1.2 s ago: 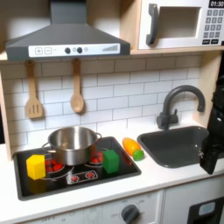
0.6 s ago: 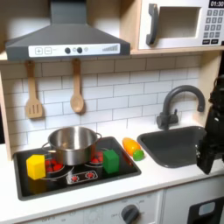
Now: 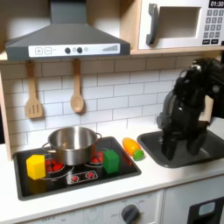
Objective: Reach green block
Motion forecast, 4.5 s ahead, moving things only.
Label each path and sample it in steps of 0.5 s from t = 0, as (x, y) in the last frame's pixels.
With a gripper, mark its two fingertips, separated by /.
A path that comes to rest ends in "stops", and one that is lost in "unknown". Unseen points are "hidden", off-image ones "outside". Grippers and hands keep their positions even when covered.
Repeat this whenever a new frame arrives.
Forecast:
gripper: (170, 157)/(189, 152) (146, 147)/(164, 142) (123, 143)/(140, 139) (109, 144)/(126, 139) (104, 150)/(120, 145) (103, 154)/(120, 149) (101, 161)/(118, 156) (99, 167)/(116, 162) (99, 171)/(116, 166) (98, 171)/(115, 166)

